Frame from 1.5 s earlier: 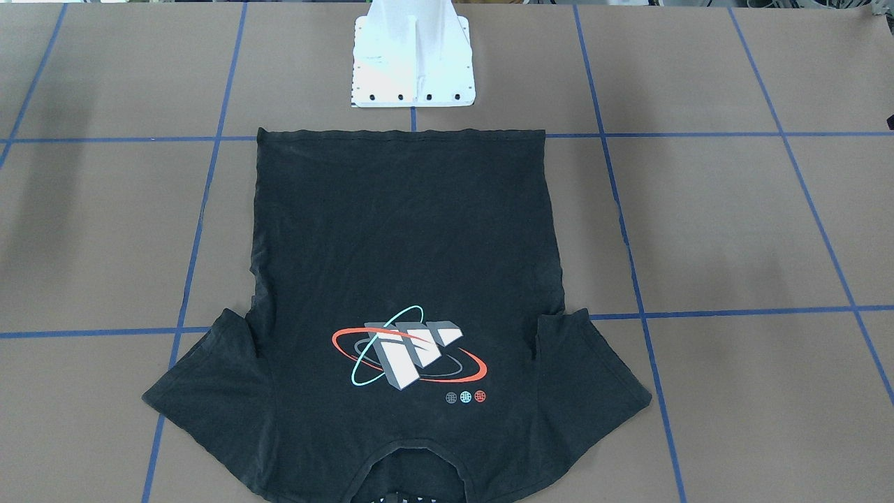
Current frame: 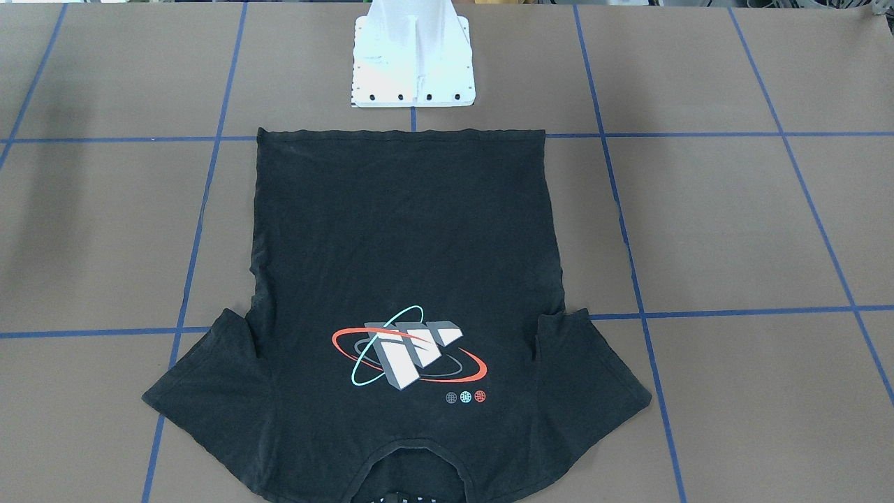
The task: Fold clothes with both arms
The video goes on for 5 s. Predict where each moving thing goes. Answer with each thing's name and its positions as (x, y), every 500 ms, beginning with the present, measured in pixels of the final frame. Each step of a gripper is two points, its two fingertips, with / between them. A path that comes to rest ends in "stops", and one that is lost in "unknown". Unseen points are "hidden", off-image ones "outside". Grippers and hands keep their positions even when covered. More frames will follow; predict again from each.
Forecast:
robot's left gripper: outside outside outside outside/(888, 244) outside/(846, 247) stops
robot's right gripper: outside outside outside outside (32, 327)/outside (118, 368)/(64, 375) (156, 386)/(108, 391) (178, 395)/(133, 400) (179, 398)/(140, 401) (172, 400)/(159, 401) (171, 400)/(170, 400)

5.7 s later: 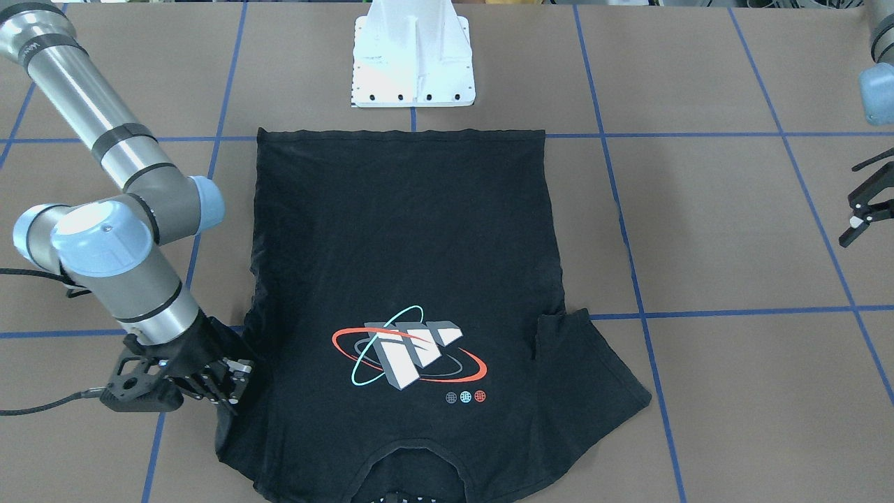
robot's left gripper: outside/(844, 246) outside/(843, 246) outside/(843, 246) outside/(826, 255) (783, 327)/(717, 303) (716, 385)/(660, 375) (687, 395)/(635, 393) (669, 396)/(624, 394) (661, 400)/(623, 399) (656, 402)/(629, 401) (642, 403)/(641, 403)
robot's right gripper: (236, 409)/(234, 409) (316, 401)/(314, 401) (343, 402)/(340, 402) (351, 407)/(304, 399) (228, 383)/(167, 383) (47, 323)/outside outside stops

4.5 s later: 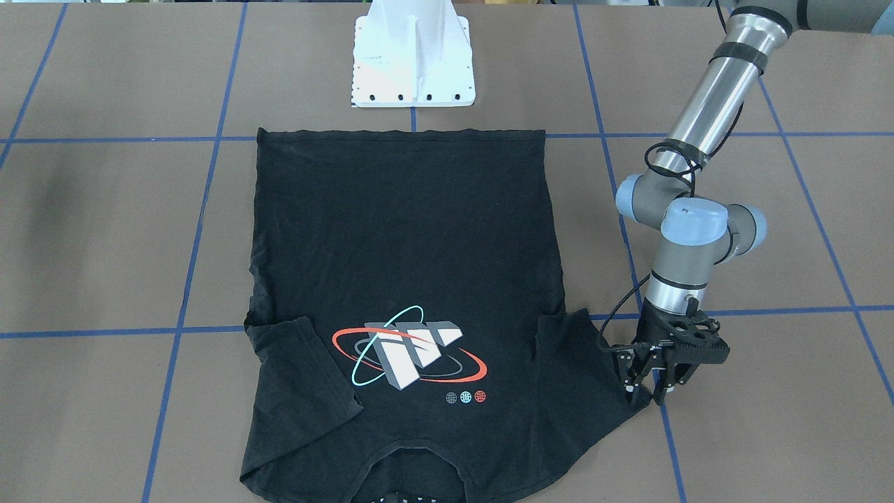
black printed T-shirt: (423, 326) (420, 325) (416, 325) (411, 323) (403, 320) stops
robot's left gripper: (656, 402)/(629, 401) (642, 403)/(641, 403) (624, 402)/(624, 402) (578, 392)/(577, 392) (487, 366)/(487, 366) (468, 373)/(468, 373) (472, 384)/(471, 384) (480, 378)/(447, 380) (521, 311)/(467, 295) (564, 220)/(516, 196) (583, 177)/(540, 158)
robot's right gripper: outside outside outside outside outside outside outside outside (4, 263)/outside (112, 197)/(59, 199) (183, 142)/(134, 142)

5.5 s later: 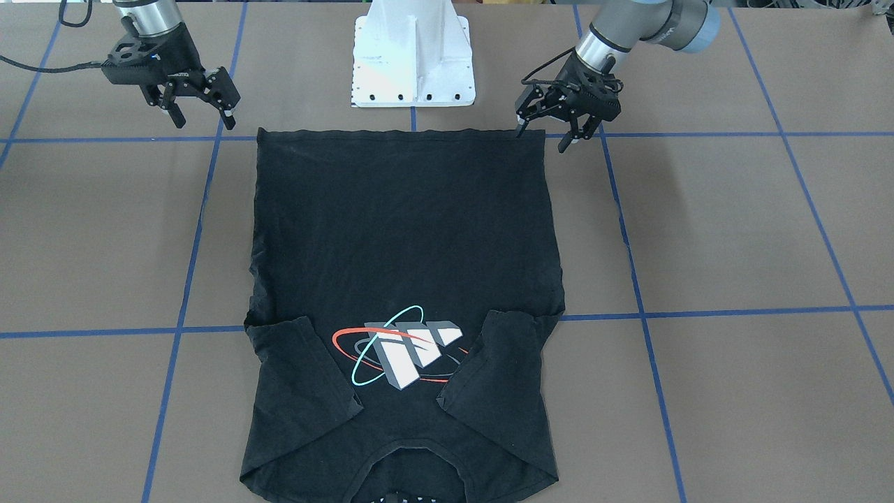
robot's left gripper: (558, 152)/(519, 138) (554, 139)/(516, 127) (556, 141)/(522, 131) (548, 139)/(524, 132) (543, 138)/(528, 134) (535, 135)/(534, 135) stops
robot's right gripper: (231, 129)/(185, 128) (244, 122)/(200, 121) (246, 121)/(201, 120) (246, 120)/(201, 120) (246, 120)/(201, 119) (246, 119)/(201, 119) (248, 118)/(204, 118) (263, 116)/(221, 116) (269, 128)/(233, 126) (275, 128)/(246, 128) (275, 130)/(256, 130)

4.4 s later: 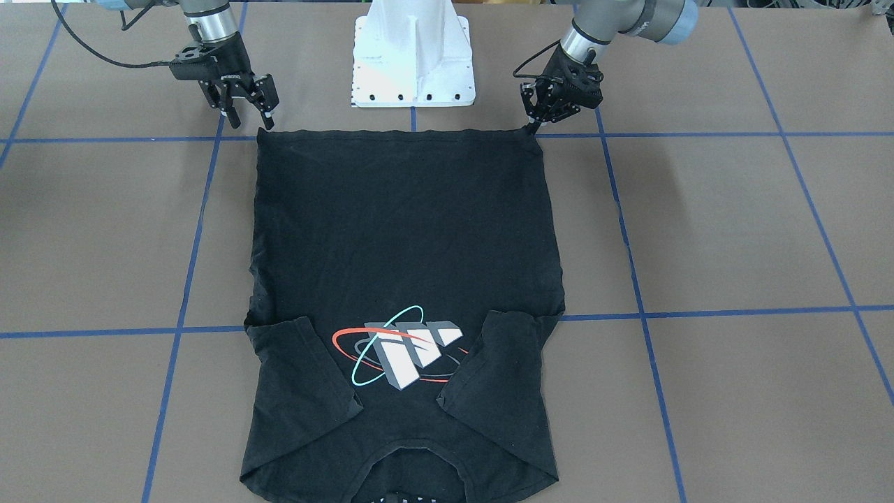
black printed T-shirt: (402, 320) (402, 320) (402, 320) (402, 320) (402, 320) (403, 315) (410, 265) (412, 242) (412, 228) (412, 236) (412, 261)
robot's left gripper: (529, 134)/(529, 134) (529, 133)/(529, 133) (529, 133)/(529, 133) (530, 131)/(530, 131) (530, 131)/(530, 131) (529, 124)/(529, 124) (530, 55)/(530, 55) (529, 7)/(529, 7) (527, 43)/(527, 43) (529, 111)/(529, 111) (540, 164)/(539, 164)
robot's right gripper: (271, 129)/(240, 128) (277, 129)/(256, 129) (272, 134)/(253, 134) (270, 135)/(255, 135) (266, 136)/(259, 136) (267, 132)/(265, 132) (261, 82)/(260, 82) (266, 9)/(265, 9) (272, 17)/(271, 17) (260, 64)/(259, 64) (262, 111)/(260, 111)

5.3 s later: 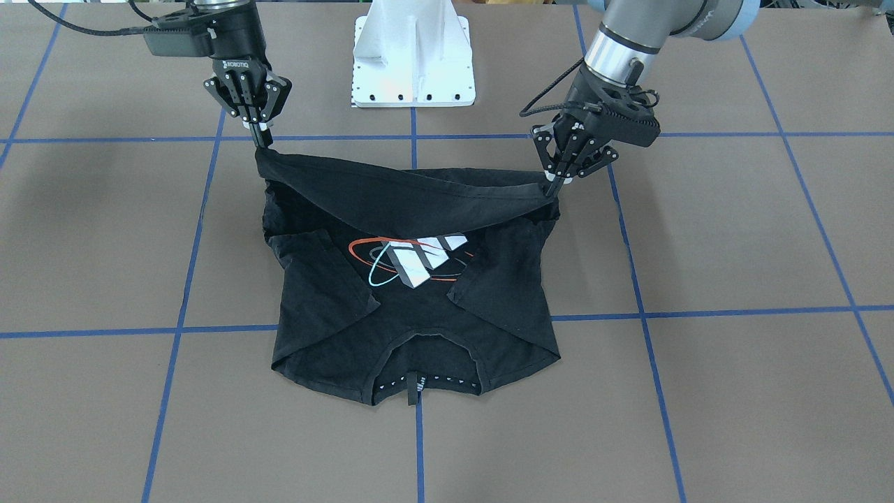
black printed T-shirt: (412, 277) (413, 289) (414, 298) (415, 301) (415, 302) (415, 304) (415, 305) stops
robot's left gripper: (549, 195)/(549, 194) (559, 248)/(559, 248) (581, 292)/(581, 292) (583, 338)/(583, 337) (589, 378)/(589, 378) (588, 377)/(588, 377) (586, 377)/(586, 377) (592, 380)/(592, 380) (601, 382)/(588, 379) (621, 357)/(567, 337) (627, 282)/(577, 261)
robot's right gripper: (266, 148)/(265, 148) (257, 208)/(255, 207) (252, 264)/(251, 263) (260, 323)/(259, 322) (253, 359)/(252, 358) (244, 363)/(242, 362) (240, 365)/(239, 364) (237, 366)/(236, 366) (248, 368)/(233, 362) (268, 357)/(215, 342) (264, 326)/(208, 314)

